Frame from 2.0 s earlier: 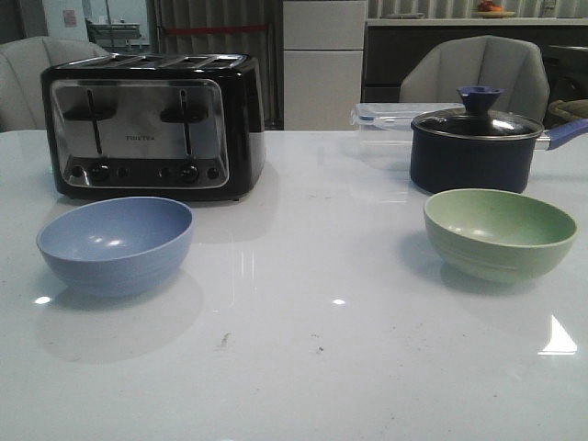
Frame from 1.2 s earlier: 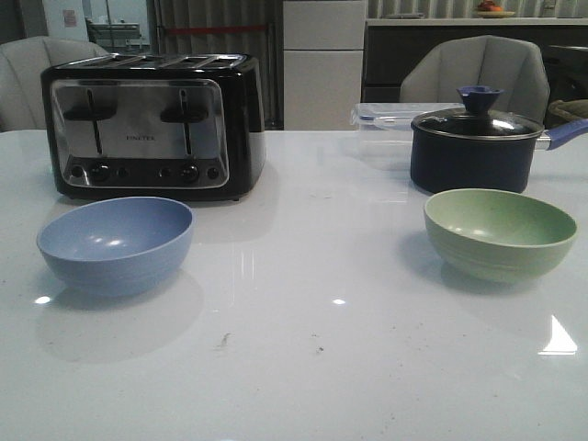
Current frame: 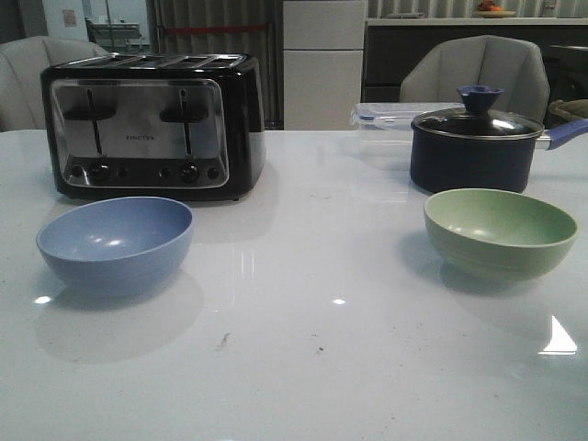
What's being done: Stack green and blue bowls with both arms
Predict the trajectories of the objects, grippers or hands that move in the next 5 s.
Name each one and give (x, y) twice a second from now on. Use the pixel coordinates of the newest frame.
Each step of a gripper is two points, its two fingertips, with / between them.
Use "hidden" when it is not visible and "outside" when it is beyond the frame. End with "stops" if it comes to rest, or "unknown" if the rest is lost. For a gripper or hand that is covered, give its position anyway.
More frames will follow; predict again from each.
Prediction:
green bowl: (500, 234) (500, 234) (486, 222) (463, 202) (440, 181) (300, 244) (302, 279) stops
robot's left gripper: outside outside outside outside outside outside outside outside outside outside/(15, 214) (42, 245)/(81, 250)
robot's right gripper: outside outside (580, 189)/outside (541, 242)/(570, 244) (485, 181)/(504, 182) (347, 229)/(364, 226) (338, 268)/(374, 260) (347, 142)/(402, 131) (499, 117)/(561, 102) (516, 105)/(579, 90) (516, 105)/(579, 90)

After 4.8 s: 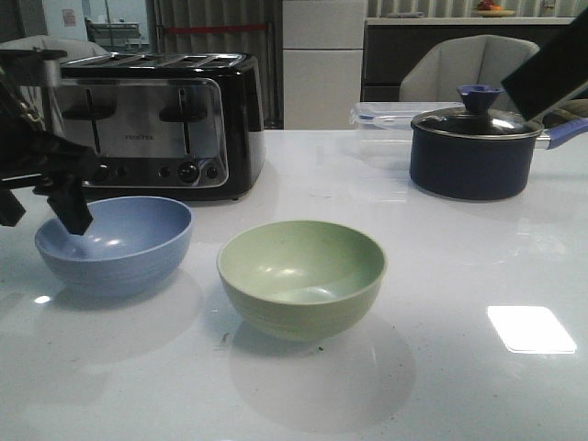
blue bowl: (116, 245) (113, 244) (196, 159) (264, 215) (307, 253) stops
robot's left gripper: (23, 229)/(74, 235) (58, 246)/(71, 247) (149, 151)/(160, 151) (245, 174)/(257, 175) (248, 242)/(260, 244) (225, 178)/(256, 184) (84, 9)/(119, 13) outside outside outside outside
robot's right gripper: (516, 105)/(579, 90) (516, 105)/(579, 90) (516, 105)/(579, 90) (516, 105)/(579, 90) (516, 105)/(579, 90) (516, 105)/(579, 90) (516, 105)/(579, 90) (516, 105)/(579, 90) (531, 101)/(567, 93) (541, 101)/(560, 96) (541, 101)/(560, 96)

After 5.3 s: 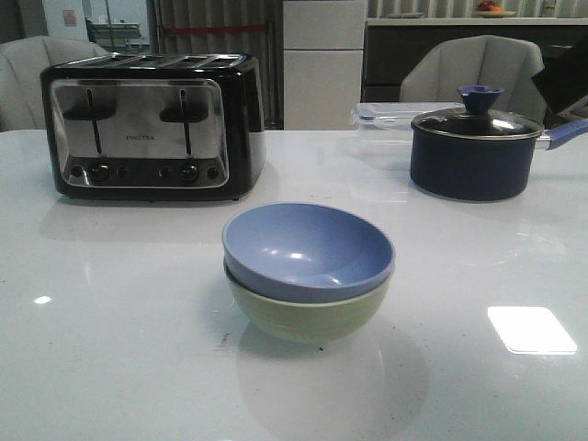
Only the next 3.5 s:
robot's right gripper: (541, 101)/(560, 96) (541, 101)/(560, 96) (541, 101)/(560, 96) (541, 101)/(560, 96) (541, 101)/(560, 96) outside outside outside

